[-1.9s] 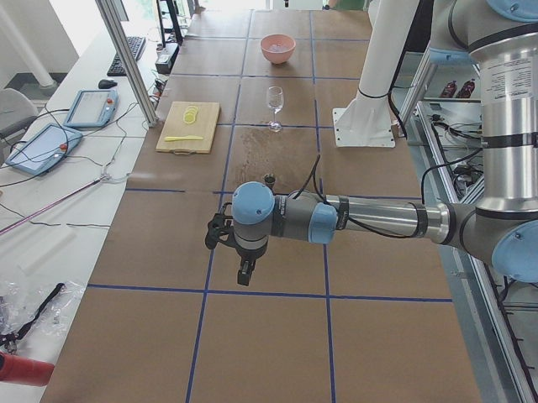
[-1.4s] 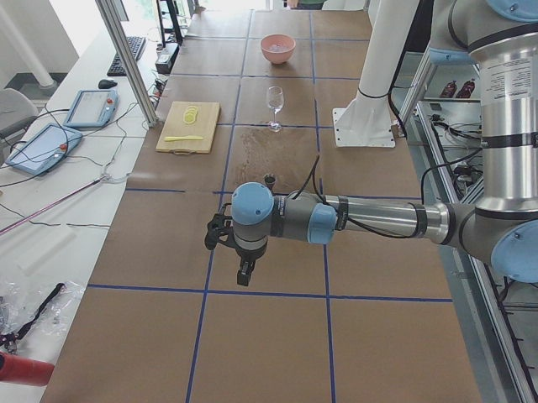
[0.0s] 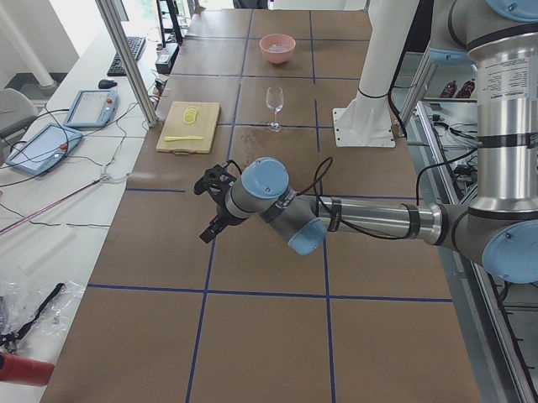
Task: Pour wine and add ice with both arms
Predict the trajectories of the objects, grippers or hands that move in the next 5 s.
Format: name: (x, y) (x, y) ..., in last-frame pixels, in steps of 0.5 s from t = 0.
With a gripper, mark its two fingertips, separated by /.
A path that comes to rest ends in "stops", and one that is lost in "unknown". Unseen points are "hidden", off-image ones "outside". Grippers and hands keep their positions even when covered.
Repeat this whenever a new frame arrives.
robot's left gripper: (206, 235)/(227, 214) (213, 213)/(234, 194) (224, 188)/(239, 169) (237, 178)/(248, 160) (252, 176)/(261, 159) (264, 182)/(270, 165) (265, 191)/(271, 174) (266, 197)/(271, 181) (267, 194)/(269, 185) stops

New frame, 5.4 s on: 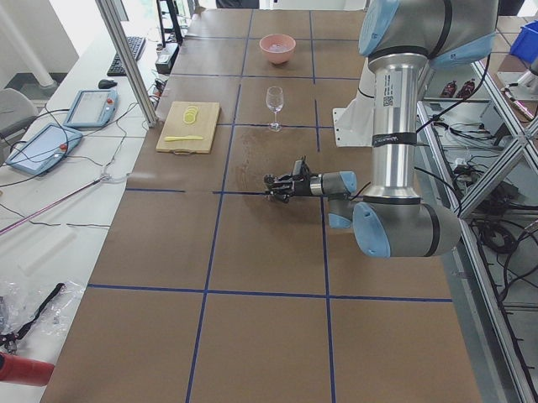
small metal jigger: (270, 187) (270, 176) (270, 164) (270, 152) (270, 140) (271, 130) (271, 121) (271, 112) (271, 104) (271, 98) (272, 93)
robot's left gripper: (266, 192)/(267, 186) (265, 190)/(266, 186) (265, 176)/(267, 172) (266, 150)/(268, 147) (266, 141)/(268, 139) (267, 127)/(269, 125) (268, 114)/(270, 112) (267, 111)/(269, 109) (267, 105)/(269, 105) (269, 97)/(270, 98) (268, 94)/(269, 96)

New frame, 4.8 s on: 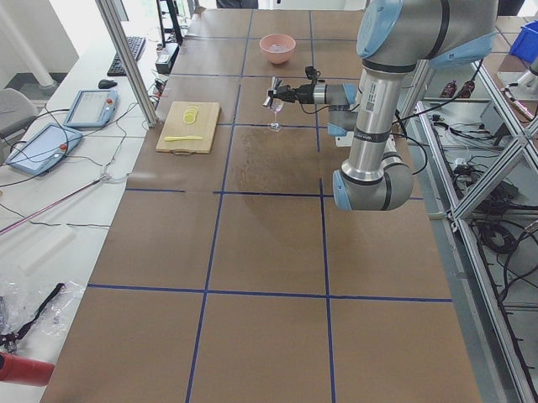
small metal jigger: (272, 93) (272, 93) (271, 91) (270, 89) (269, 85) (269, 81) (268, 78) (268, 86) (268, 100) (277, 113) (285, 127)
robot's left gripper: (268, 95)/(270, 96) (268, 93)/(269, 96) (267, 92)/(268, 95) (267, 88)/(268, 92) (267, 85)/(267, 90) (267, 78)/(267, 84) (266, 76)/(266, 81) (265, 79)/(266, 83) (265, 99)/(266, 103) (268, 123)/(268, 126) (275, 131)/(276, 134)

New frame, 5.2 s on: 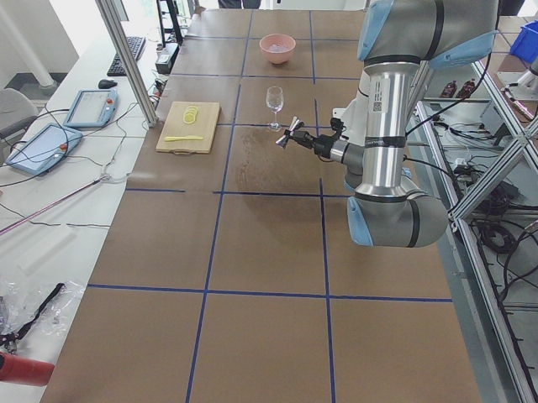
small metal jigger: (289, 133) (293, 134) (296, 136) (300, 138) (294, 131) (279, 117) (262, 102) (245, 90) (230, 102) (215, 113) (208, 128)
robot's left gripper: (285, 132)/(287, 134) (299, 131)/(301, 129) (296, 138)/(298, 135) (295, 140)/(297, 137) (290, 136)/(291, 133) (279, 115)/(280, 113) (263, 107)/(264, 105) (238, 85)/(239, 85) (214, 77)/(215, 79) (202, 103)/(205, 106) (210, 132)/(215, 132)

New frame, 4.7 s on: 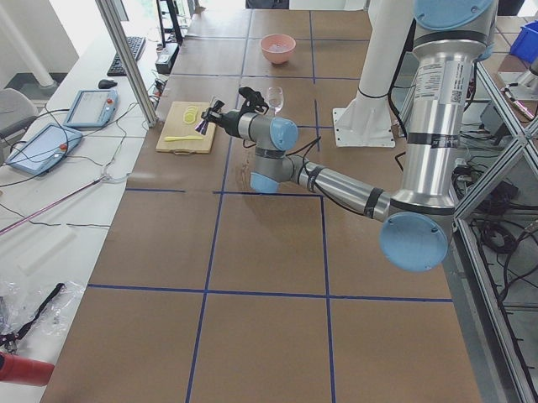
small metal jigger: (209, 118) (208, 133) (206, 149) (211, 161) (223, 170) (235, 178) (243, 182) (251, 185) (255, 187) (258, 188) (259, 189)
robot's left gripper: (203, 115)/(208, 118) (210, 140)/(215, 138) (201, 154)/(206, 150) (209, 174)/(213, 170) (221, 184)/(225, 180) (233, 182)/(236, 179) (242, 188)/(245, 185) (250, 189)/(253, 185) (254, 190)/(257, 187) stops

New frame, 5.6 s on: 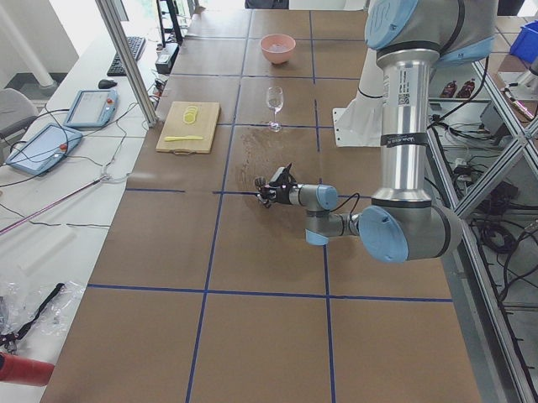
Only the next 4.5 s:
robot's left gripper: (255, 194)/(259, 189) (254, 194)/(260, 187) (254, 194)/(265, 178) (253, 180)/(265, 164) (239, 178)/(252, 163) (207, 205)/(224, 190) (202, 248)/(215, 226) (210, 283)/(222, 256) (225, 294)/(236, 266) (224, 290)/(236, 263)
robot's right gripper: (282, 4)/outside (282, 4)/outside (282, 4)/outside (282, 4)/outside (281, 4)/outside (281, 4)/outside (281, 4)/outside (278, 2)/outside (276, 11)/(274, 7) (274, 37)/(275, 31)

